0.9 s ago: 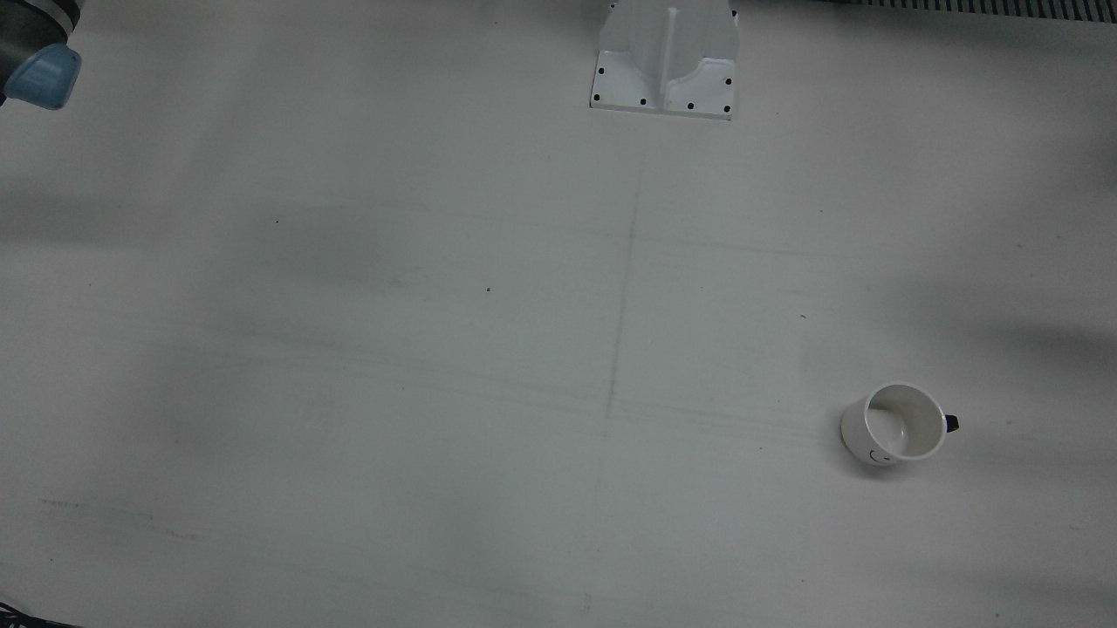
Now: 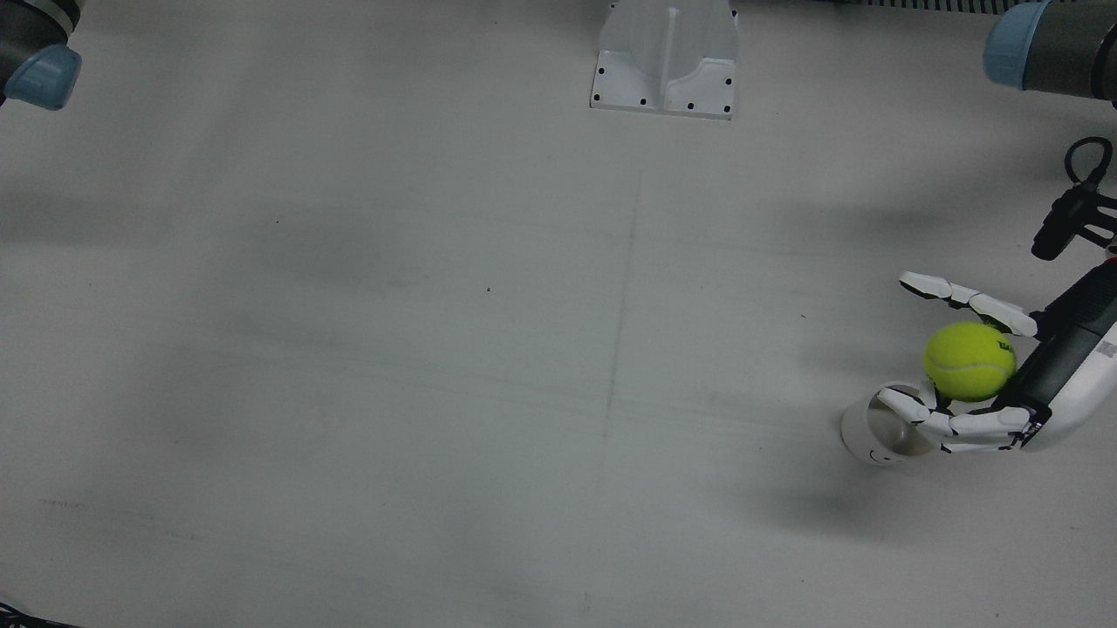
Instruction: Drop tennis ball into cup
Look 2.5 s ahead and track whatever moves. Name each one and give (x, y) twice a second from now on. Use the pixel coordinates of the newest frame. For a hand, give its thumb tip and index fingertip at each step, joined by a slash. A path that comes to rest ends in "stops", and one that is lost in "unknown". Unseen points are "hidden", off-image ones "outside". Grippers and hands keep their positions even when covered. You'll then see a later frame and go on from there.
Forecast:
yellow tennis ball: (970, 361) (958, 378) (946, 395) (933, 413) (916, 425) (894, 431)
five-fingered robot hand: (902, 279)/(880, 394) (897, 292)/(879, 450) (897, 301)/(891, 497) (912, 298)/(943, 519) (929, 287)/(989, 529) (948, 269)/(1030, 525)

